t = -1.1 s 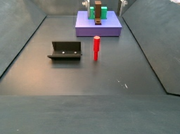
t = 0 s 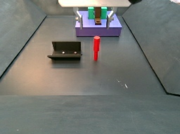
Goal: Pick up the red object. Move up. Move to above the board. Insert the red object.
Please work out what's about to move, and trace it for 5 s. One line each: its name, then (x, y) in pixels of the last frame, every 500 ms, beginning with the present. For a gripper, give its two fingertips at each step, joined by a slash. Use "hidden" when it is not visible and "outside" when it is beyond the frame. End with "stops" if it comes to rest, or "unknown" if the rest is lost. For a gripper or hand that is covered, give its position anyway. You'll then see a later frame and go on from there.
red peg: (96, 48) (96, 48) (96, 48) (96, 48) (95, 47) (95, 46) (96, 45) (96, 34) (99, 6) hidden hidden
gripper: (82, 27)/(106, 28) (83, 37)/(106, 37) (84, 41)/(106, 42) (88, 44)/(102, 44) (89, 43)/(99, 43) (90, 42)/(99, 43) (91, 42)/(100, 43) (90, 30)/(101, 30) outside outside outside

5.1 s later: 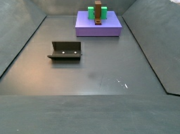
red peg: hidden hidden hidden hidden hidden (98, 2) (97, 8) (98, 11) (98, 13) (97, 16) (97, 17)
gripper: outside outside outside outside outside outside (92, 3)/(100, 3) (93, 7)/(101, 6) (93, 9)/(101, 9) (93, 13)/(100, 13) (92, 15)/(100, 14)

